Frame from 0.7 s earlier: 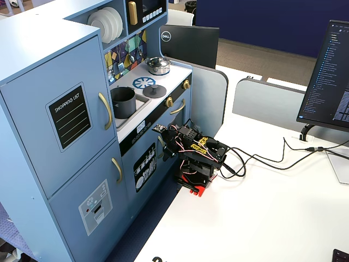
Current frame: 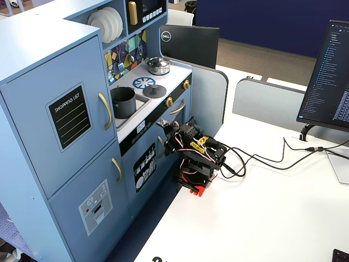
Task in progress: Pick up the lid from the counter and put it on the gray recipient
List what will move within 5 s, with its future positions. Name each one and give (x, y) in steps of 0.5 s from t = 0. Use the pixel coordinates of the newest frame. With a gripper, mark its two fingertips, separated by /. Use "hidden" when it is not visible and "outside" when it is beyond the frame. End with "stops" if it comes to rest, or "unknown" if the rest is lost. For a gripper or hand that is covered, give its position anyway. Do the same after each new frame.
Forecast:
dark gray round lid: (154, 91) (154, 91) (154, 91) (154, 91) (154, 91) (154, 91) (155, 91) (156, 91) (156, 88) (150, 80) (138, 76)
black robot gripper: (164, 157)/(165, 156) (161, 133)/(164, 131) (159, 109)/(164, 107) (156, 90)/(163, 87) (152, 90)/(160, 87) (147, 90)/(158, 86) (148, 90)/(156, 87) (151, 90)/(156, 87) (152, 86)/(155, 85) (147, 78)/(150, 76) (134, 75)/(137, 73)

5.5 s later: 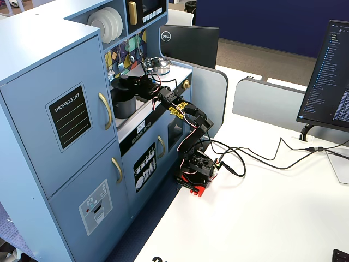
dark gray round lid: (123, 83) (122, 87) (122, 91) stops
black robot gripper: (119, 81)/(122, 79) (118, 86)/(120, 83) (117, 90)/(119, 87) (117, 93)/(119, 90) (115, 96)/(120, 91) (114, 99)/(123, 92) (129, 108)/(138, 101) (150, 126)/(153, 121) (153, 148)/(154, 146) (157, 158)/(158, 156) (162, 163)/(163, 162)

